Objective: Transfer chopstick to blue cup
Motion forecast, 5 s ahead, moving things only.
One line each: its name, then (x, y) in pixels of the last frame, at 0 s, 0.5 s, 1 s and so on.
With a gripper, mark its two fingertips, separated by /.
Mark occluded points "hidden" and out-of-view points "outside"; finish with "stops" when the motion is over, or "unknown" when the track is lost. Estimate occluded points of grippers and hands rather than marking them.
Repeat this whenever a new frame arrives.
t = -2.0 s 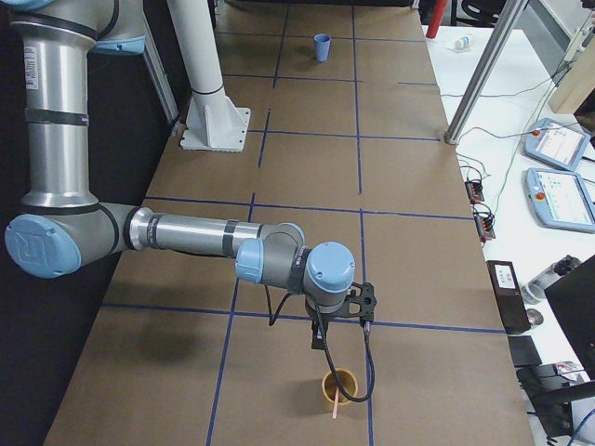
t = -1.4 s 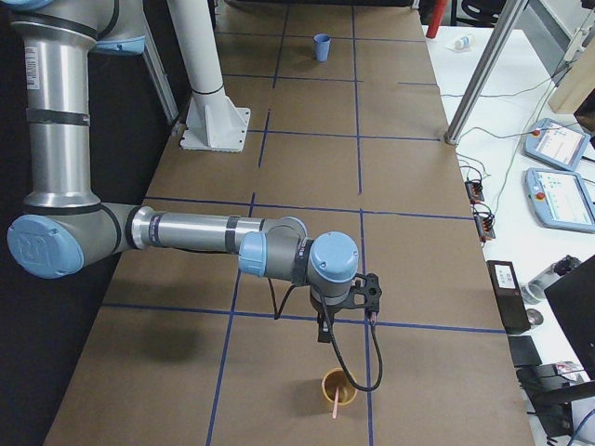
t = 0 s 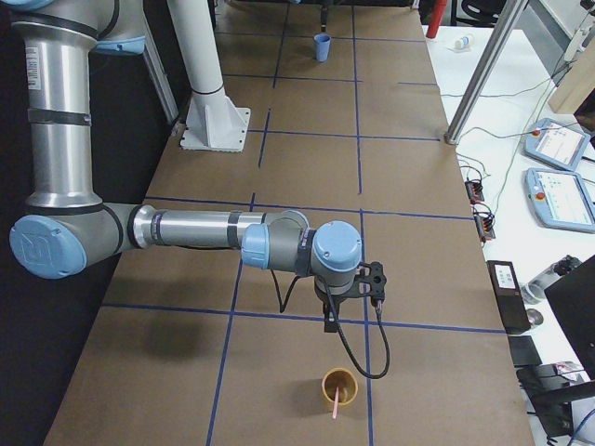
blue cup: (322, 47) (321, 47) (320, 47) (321, 56) (323, 73) (324, 90) (322, 106) (320, 122) stops
robot's left gripper: (322, 24)/(321, 30) (318, 33)/(316, 40) (318, 38)/(316, 42) (319, 39)/(319, 40) (327, 36)/(327, 36) (322, 83)/(323, 84) (322, 110)/(322, 111) (319, 113)/(320, 114) (325, 94)/(329, 104) (331, 60)/(334, 71) (332, 53)/(335, 63)
robot's right gripper: (331, 288)/(330, 323) (331, 286)/(330, 322) (331, 285)/(330, 320) (331, 284)/(330, 320) (331, 283)/(330, 318) (332, 282)/(331, 317) (332, 282)/(331, 318) (332, 282)/(331, 318) (332, 283)/(331, 318) (329, 299)/(328, 336) (335, 334)/(338, 375)

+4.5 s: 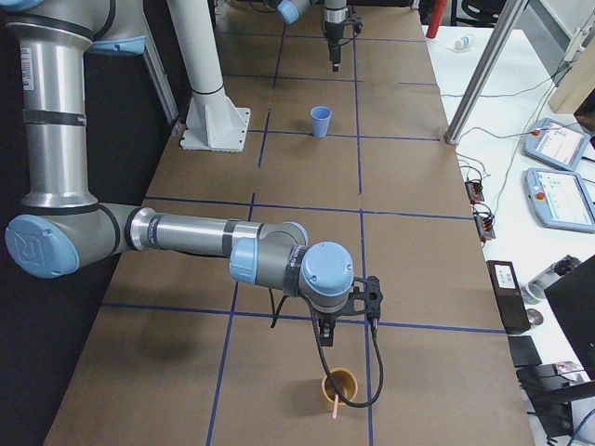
pink chopstick: (336, 402) hidden hidden hidden hidden hidden hidden (330, 405) (325, 398) (313, 384) (307, 357)
robot's left gripper: (331, 61)/(334, 72) (332, 53)/(335, 63) (332, 52)/(334, 62) (331, 52)/(333, 62) stops
robot's right gripper: (329, 297)/(328, 335) (335, 332)/(338, 373) (344, 360)/(350, 402) (339, 367)/(344, 410) (329, 371)/(333, 414) (323, 370)/(326, 412) (322, 374)/(323, 397) (324, 381)/(325, 387) (328, 377)/(329, 381) (318, 362)/(318, 366) (290, 356)/(290, 361)

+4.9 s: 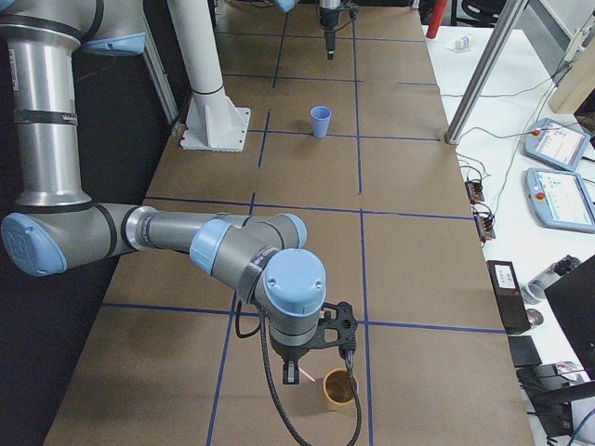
pink chopstick: (303, 373) (324, 300) (345, 228) (366, 156) (345, 119) (329, 103) (317, 93) (314, 98) (312, 103) (311, 107) (311, 109)
robot's left gripper: (328, 50)/(330, 59) (327, 50)/(329, 59) (332, 42)/(332, 52) (344, 19)/(341, 30) outside/(346, 9) outside stops
robot's right gripper: (293, 358)/(293, 362) (309, 318)/(309, 322) (365, 223)/(365, 226) (367, 144)/(367, 146) (341, 101)/(340, 102) (321, 86)/(321, 87) (311, 75)/(310, 76) (307, 79)/(307, 81) (310, 84)/(309, 85) (314, 79)/(310, 88) (331, 93)/(326, 108)

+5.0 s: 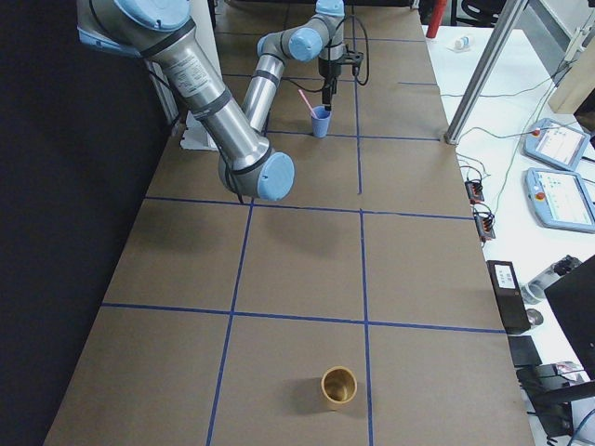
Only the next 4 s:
robot's right gripper: (333, 95)/(328, 111) (353, 143)/(355, 162) (355, 197)/(357, 223) (348, 245)/(347, 276) (337, 278)/(334, 310) stops

